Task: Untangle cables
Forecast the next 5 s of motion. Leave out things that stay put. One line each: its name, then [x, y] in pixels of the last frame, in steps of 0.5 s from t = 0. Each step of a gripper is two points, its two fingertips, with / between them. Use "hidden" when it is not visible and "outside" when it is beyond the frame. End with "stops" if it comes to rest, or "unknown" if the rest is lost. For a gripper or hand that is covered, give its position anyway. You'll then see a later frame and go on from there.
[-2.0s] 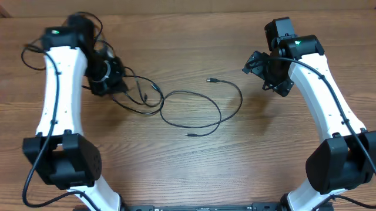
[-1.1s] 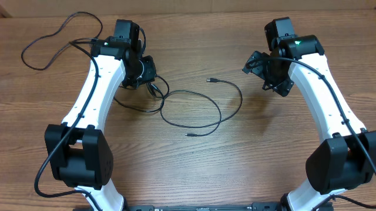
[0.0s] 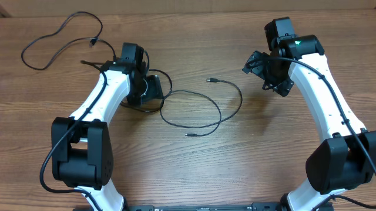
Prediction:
black cable with slim plugs: [199, 108] [199, 108] [199, 108] [198, 109] [190, 109] [153, 101] [147, 98] [161, 105] [169, 116] [176, 127] [175, 127]
black cable with large USB plug: [141, 91] [142, 91] [142, 91] [141, 94] [129, 91] [94, 91] [109, 96] [143, 99] [164, 103] [185, 107] [184, 106]
robot's left gripper: [146, 99]/[161, 93] [145, 89]/[164, 83] [140, 89]/[160, 80] [148, 95]/[156, 91] [147, 95]/[147, 95] [74, 60]/[74, 60] [104, 70]/[104, 70] [177, 81]/[178, 81] [166, 101]/[186, 96] [166, 100]/[193, 91] [186, 108]/[189, 107]

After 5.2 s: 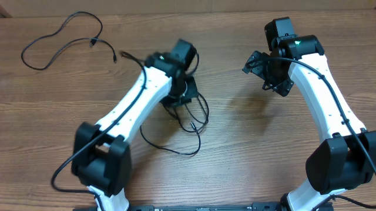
black cable with slim plugs: [175, 127] [177, 114] [175, 126] stops
black cable with large USB plug: [183, 106] [157, 89] [79, 101] [29, 123] [40, 102] [47, 98] [51, 105] [55, 113] [60, 116] stops
robot's left gripper: [185, 100]/[186, 100] [160, 42]/[160, 42] [9, 52]/[9, 52] outside outside outside [31, 95]/[31, 94] [50, 108]/[51, 106] [69, 104]/[82, 91] [61, 113]/[81, 94] [58, 113]/[73, 97]

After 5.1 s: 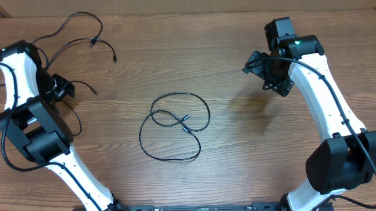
robot's left gripper: [62, 112]/[74, 99] [73, 100]/[73, 100] [81, 100]/[81, 100] [58, 89]/[85, 78] [23, 122]/[43, 100] [12, 175]/[24, 146] [2, 167]/[13, 135] [6, 168]/[12, 135] [25, 166]/[35, 140] [32, 154]/[40, 139] [41, 135]/[42, 135]

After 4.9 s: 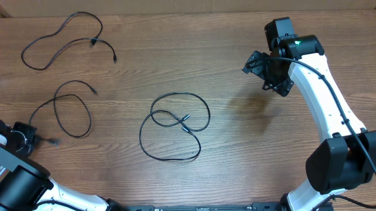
black cable with large USB plug: [63, 111] [66, 108] [66, 108] [66, 108] [66, 108] [60, 110] [52, 112] [45, 114] [39, 116] [37, 118] [34, 120]
robot's left gripper: [39, 138]/[39, 138] [49, 122]/[49, 122] [58, 111]/[56, 102] [85, 102]/[93, 81] [80, 104]/[101, 91] [92, 111]/[99, 108] [71, 119]/[72, 119] [23, 136]/[24, 135] [45, 98]/[65, 82] [78, 88]/[102, 76] [82, 96]/[100, 87]

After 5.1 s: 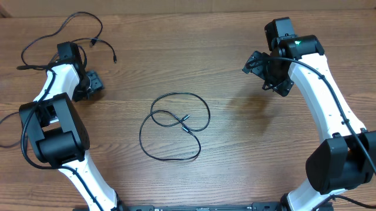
black cable with large USB plug: [34, 121] [29, 124] [24, 128] stops
robot's left gripper: [83, 96]/[98, 88] [70, 107]/[71, 107] [27, 117]/[30, 116] [19, 122]/[42, 104] [43, 76]/[60, 55] [109, 74]/[128, 62] [156, 92]/[181, 98] [171, 104]/[191, 117] [171, 109]/[182, 128] [171, 109]/[177, 121] [174, 108]/[175, 108]

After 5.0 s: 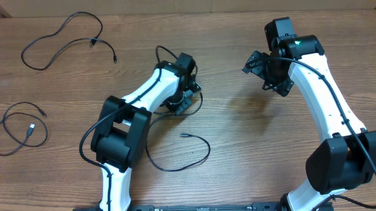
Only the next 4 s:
black cable with slim plugs: [176, 130] [171, 127] [170, 127] [170, 127] [170, 127] [170, 127] [172, 124] [172, 120] [170, 117]
robot's left gripper: [174, 108]/[175, 108] [162, 110]/[164, 110] [171, 120]/[173, 120] [154, 129]/[178, 124] [168, 133]/[191, 134] [170, 131]/[195, 139] [178, 127]/[188, 132] [182, 133]/[182, 133] [173, 120]/[173, 120]

